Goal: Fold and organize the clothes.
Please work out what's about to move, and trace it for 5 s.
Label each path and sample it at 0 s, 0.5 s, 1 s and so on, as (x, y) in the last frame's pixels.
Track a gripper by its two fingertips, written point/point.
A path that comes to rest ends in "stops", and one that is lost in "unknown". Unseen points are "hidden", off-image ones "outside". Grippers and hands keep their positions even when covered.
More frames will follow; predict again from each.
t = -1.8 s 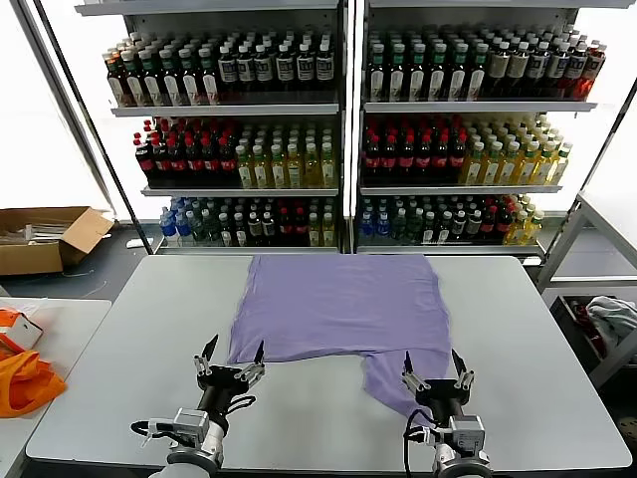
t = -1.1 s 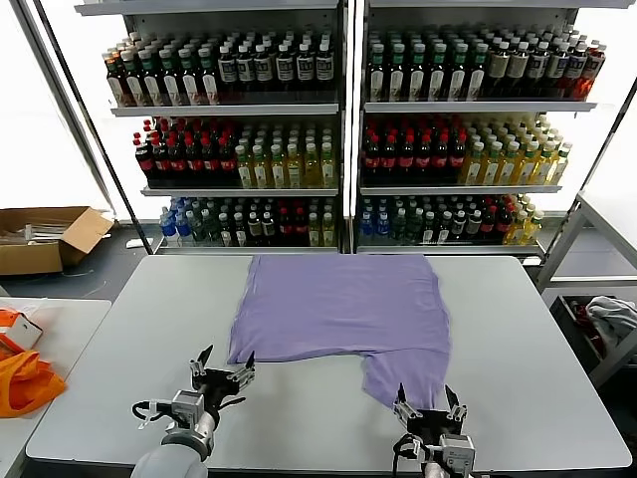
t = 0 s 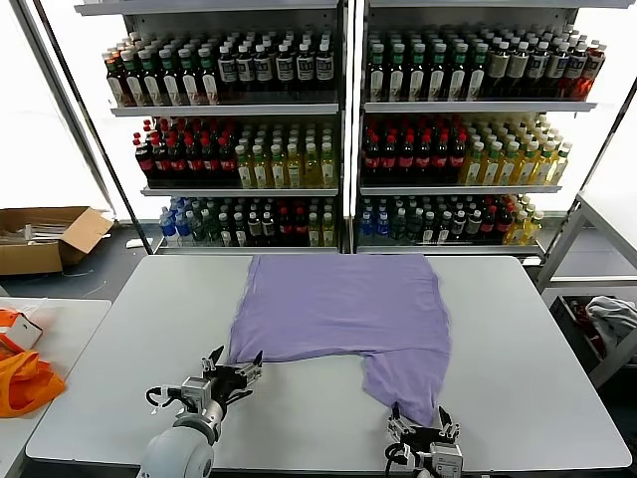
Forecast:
purple T-shirt: (348, 317) (348, 317) (349, 316) (350, 314) (348, 308) (346, 299) (343, 293) stops
robot's left gripper: (223, 348)/(260, 352) (228, 353)/(253, 356) (246, 357)/(250, 358) (249, 348)/(251, 348) (250, 327)/(252, 327) (249, 310)/(251, 310) (251, 297)/(253, 297) (255, 296)/(257, 296) (248, 294)/(260, 295) (235, 301)/(267, 302) (232, 301)/(267, 303)
robot's right gripper: (440, 410)/(397, 405) (431, 411)/(398, 408) (417, 407)/(410, 406) (419, 384)/(416, 384) (422, 345)/(419, 345) (420, 304)/(418, 304) (418, 276)/(415, 276) (415, 278)/(412, 278) (412, 271)/(396, 270) (434, 284)/(399, 281) (457, 308)/(420, 305)

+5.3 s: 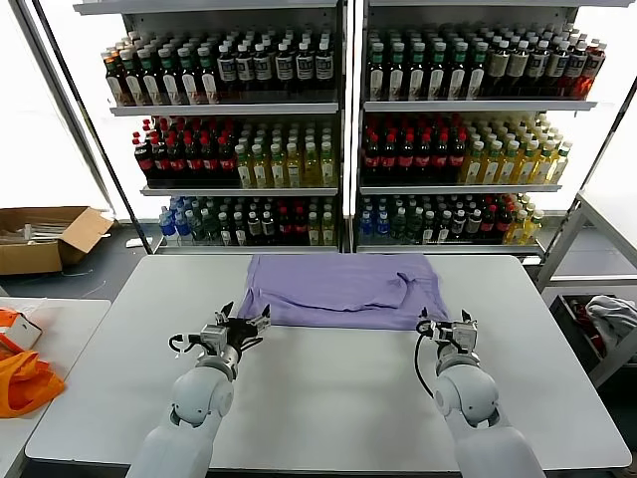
purple T-shirt: (343, 292) (343, 292) (345, 292) (347, 296) (349, 301) (354, 319) (358, 345) (358, 360) stops
robot's left gripper: (233, 303)/(267, 305) (235, 308)/(267, 311) (243, 314)/(255, 315) (251, 322)/(252, 322) (254, 322)/(256, 322) (247, 349)/(249, 349) (238, 386)/(240, 386) (234, 401)/(236, 401) (234, 389)/(254, 390) (230, 355)/(272, 359) (241, 316)/(278, 323)
robot's right gripper: (466, 314)/(429, 310) (462, 319)/(425, 315) (450, 325)/(426, 323) (443, 327)/(439, 327) (448, 322)/(445, 322) (464, 360)/(460, 360) (472, 400)/(468, 400) (472, 413)/(464, 413) (494, 391)/(457, 391) (470, 328)/(429, 341) (449, 282)/(414, 296)

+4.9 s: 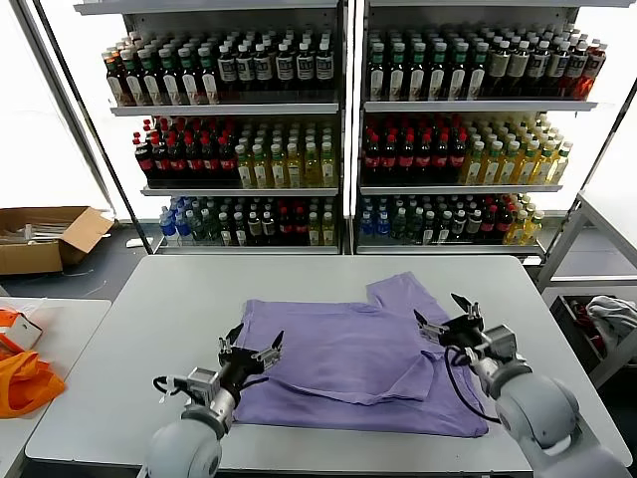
purple T-shirt: (357, 361) (357, 361) (357, 361) (357, 361) (357, 361) (357, 361) (357, 361) (357, 361) (355, 362) (354, 373) (354, 382)
robot's left gripper: (242, 324)/(280, 331) (237, 296)/(271, 302) (229, 296)/(261, 301) (232, 294)/(264, 298) (238, 299)/(265, 302) (251, 307)/(259, 308) (257, 307)/(259, 307) (256, 299)/(258, 299) (247, 305)/(248, 305) (247, 324)/(249, 325) (251, 348)/(253, 349)
robot's right gripper: (451, 288)/(415, 303) (440, 267)/(407, 277) (427, 268)/(396, 273) (422, 276)/(392, 279) (422, 281)/(392, 283) (417, 288)/(397, 289) (408, 292)/(406, 292) (411, 282)/(409, 282) (423, 276)/(420, 276) (441, 307)/(438, 307) (451, 336)/(448, 335)

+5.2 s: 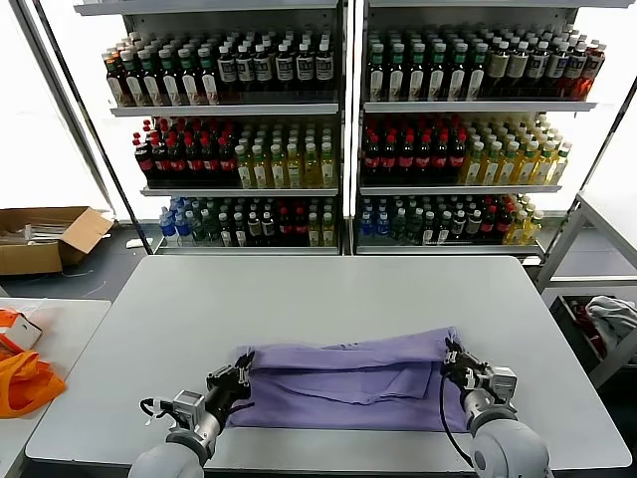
purple T-shirt: (354, 385) (354, 386) (354, 386) (354, 386) (354, 386) (354, 386) (354, 386) (353, 386) (329, 383) (235, 370) (199, 365)
robot's left gripper: (250, 353)/(252, 353) (251, 362)/(253, 363) (245, 362)/(247, 363) (241, 360)/(248, 362) (228, 350)/(259, 356) (217, 357)/(257, 360) (212, 372)/(251, 372) (229, 376)/(250, 376) (230, 368)/(232, 368) (123, 329)/(126, 329) (86, 315)/(89, 314)
robot's right gripper: (450, 343)/(447, 343) (450, 352)/(447, 352) (447, 358)/(444, 358) (450, 366)/(442, 366) (475, 360)/(443, 360) (482, 339)/(439, 339) (475, 332)/(432, 332) (473, 332)/(430, 332) (475, 328)/(432, 328) (471, 322)/(428, 322) (466, 323)/(423, 324)

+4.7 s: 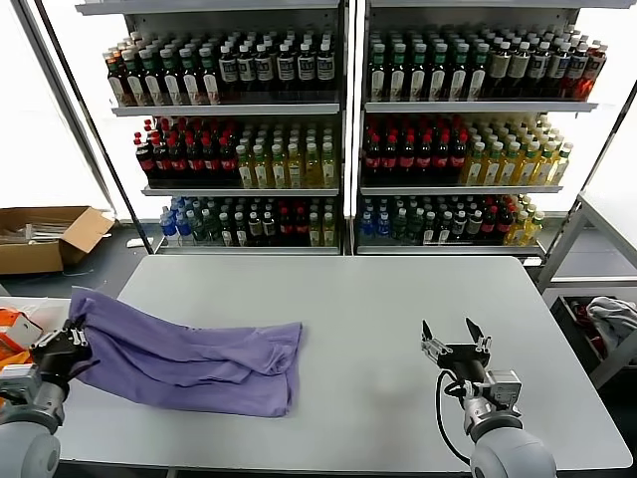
purple T-shirt: (182, 362) (210, 367) (225, 369) (231, 369) stops
robot's left gripper: (81, 315)/(85, 315) (123, 327)/(127, 327) (210, 344)/(213, 344) (243, 343)/(245, 343) (261, 341)/(264, 341) (268, 345)/(276, 346) (269, 331)/(298, 329) (179, 321)/(218, 316) (163, 339)/(202, 336) (167, 353)/(203, 350) (172, 360)/(206, 356)
robot's right gripper: (467, 321)/(425, 322) (465, 324)/(422, 325) (460, 330)/(417, 331) (457, 337)/(414, 338) (457, 337)/(413, 338) (452, 337)/(409, 339) (444, 335)/(402, 338) (433, 334)/(391, 339) (431, 339)/(390, 343) stops

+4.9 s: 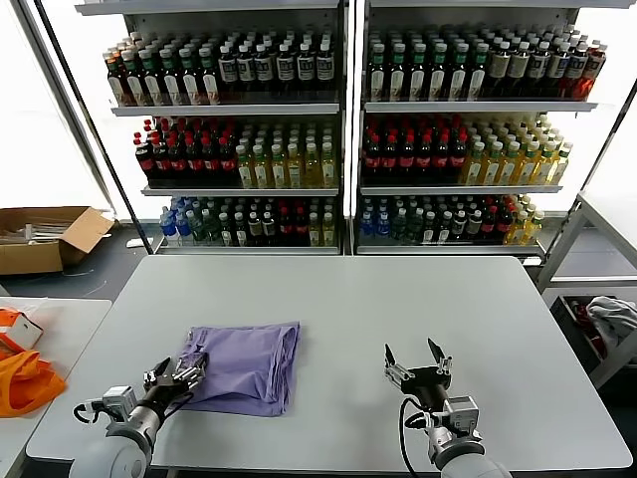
purple T-shirt: (235, 369) (238, 369) (223, 366) (117, 342) (126, 342) (167, 348) (197, 348) (226, 348) (250, 347) stops
robot's left gripper: (169, 358)/(204, 354) (190, 359)/(207, 357) (189, 355)/(191, 354) (83, 323)/(86, 322) (103, 315)/(106, 316) (214, 342)/(217, 342) (261, 333)/(264, 334) (278, 315)/(299, 315) (232, 310)/(267, 305) (197, 318)/(234, 311) (193, 325)/(230, 317)
robot's right gripper: (429, 341)/(388, 346) (429, 341)/(388, 346) (431, 338)/(389, 343) (426, 338)/(384, 342) (427, 343)/(386, 347) (431, 349)/(390, 353) (422, 353)/(381, 357) (410, 353)/(370, 355) (361, 350)/(326, 344) (323, 331)/(291, 322) (314, 336)/(283, 327)

